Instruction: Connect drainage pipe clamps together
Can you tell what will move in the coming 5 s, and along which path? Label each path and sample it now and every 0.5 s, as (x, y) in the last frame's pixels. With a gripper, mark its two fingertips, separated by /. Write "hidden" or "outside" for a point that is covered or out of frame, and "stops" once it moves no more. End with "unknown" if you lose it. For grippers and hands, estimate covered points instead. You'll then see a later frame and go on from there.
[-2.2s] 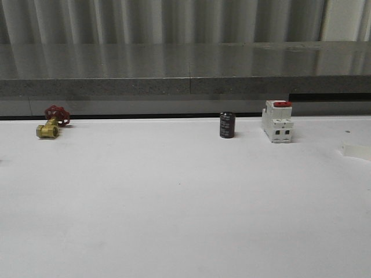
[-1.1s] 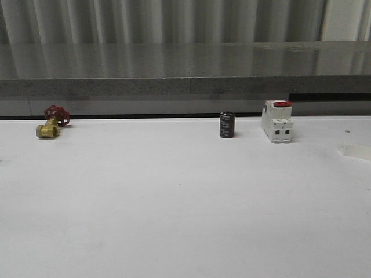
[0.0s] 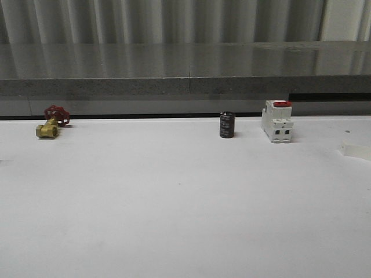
white half-ring pipe clamp: hidden hidden hidden hidden (20, 150) (69, 135) (116, 157) (128, 171) (129, 176) stops
robot's left gripper: outside outside outside outside outside (32, 147)/(43, 145) (108, 167)/(118, 165) (104, 179)/(117, 176) (98, 136)/(121, 132) (34, 62)/(34, 62) outside

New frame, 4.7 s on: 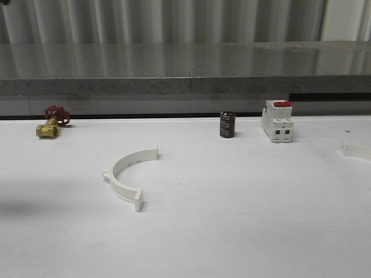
white half-ring pipe clamp: (361, 153) (361, 153) (361, 153) (361, 153) (361, 153) (361, 153) (361, 153) (361, 153) (359, 149) (357, 144) (315, 148)
robot's right gripper: outside outside outside outside outside outside outside outside outside outside (322, 152)/(339, 154)

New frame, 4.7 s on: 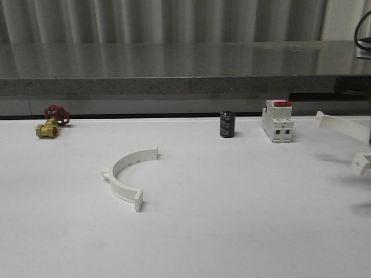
white half-ring pipe clamp: (356, 142) (288, 151) (220, 161) (178, 169) (175, 175) (175, 178) stops
robot's right gripper: outside (282, 148)/(298, 151) (208, 152)/(221, 154) (192, 172)/(205, 174) (190, 175)/(203, 177) (180, 169)/(206, 173) (196, 129)/(211, 126) (297, 98)/(297, 98) outside outside outside

